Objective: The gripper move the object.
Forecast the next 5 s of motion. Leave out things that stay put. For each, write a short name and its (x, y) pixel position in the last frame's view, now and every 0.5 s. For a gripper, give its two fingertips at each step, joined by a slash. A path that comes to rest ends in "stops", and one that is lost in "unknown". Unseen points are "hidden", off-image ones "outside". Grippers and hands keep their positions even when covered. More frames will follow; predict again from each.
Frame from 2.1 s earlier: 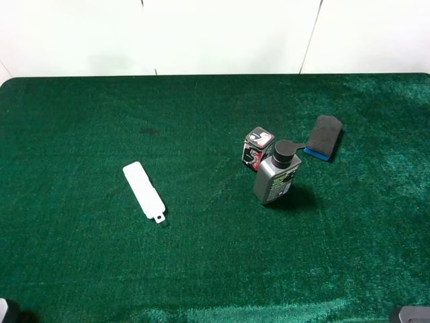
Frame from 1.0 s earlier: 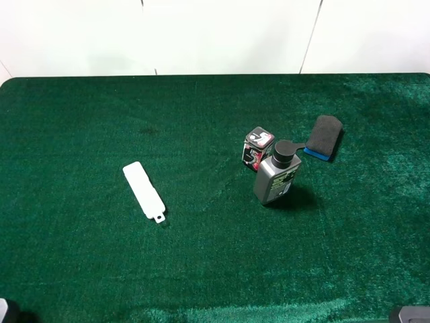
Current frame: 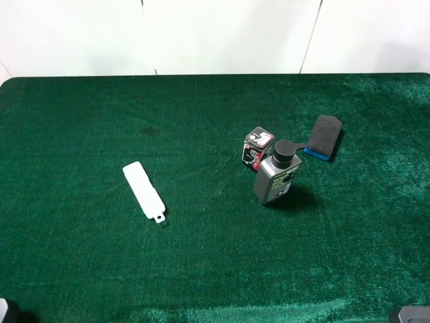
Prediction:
black and blue board eraser: (323, 138) (323, 138) (323, 138) (323, 138) (323, 138) (323, 138) (325, 138) (326, 138) (329, 134) (334, 126) (332, 113)
black robot gripper: outside outside outside (310, 90)/(362, 106) (306, 106)/(355, 121) (302, 123)/(346, 138) (305, 130)/(343, 141) (309, 136)/(341, 144) (312, 135)/(342, 141) (316, 126)/(347, 134) (313, 114)/(346, 122)

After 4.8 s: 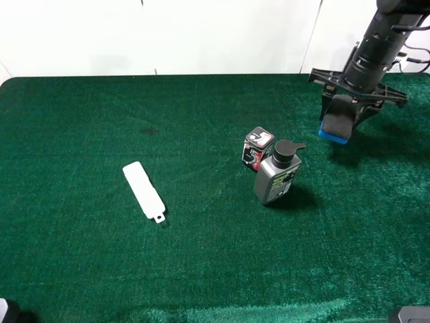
black and blue board eraser: (339, 119) (317, 99) (296, 79) (264, 77) (229, 85) (201, 105) (189, 123) (181, 142) (177, 157) (178, 161) (176, 162)
black robot gripper: (320, 120)/(352, 129) (298, 102)/(332, 109) (276, 84)/(312, 89) (243, 84)/(280, 86) (208, 93)/(246, 92) (181, 111)/(216, 108) (170, 128)/(202, 124) (163, 147)/(193, 141) (159, 163)/(188, 154) (159, 168)/(191, 157) (154, 171)/(196, 156)

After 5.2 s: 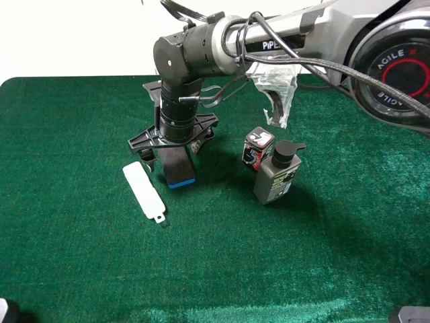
black robot gripper: (152, 172)/(198, 155) (149, 170)/(196, 150) (143, 154)/(194, 135) (147, 143)/(201, 121) (175, 132)/(222, 115) (219, 122)/(251, 115) (264, 112)/(280, 116) outside outside outside outside

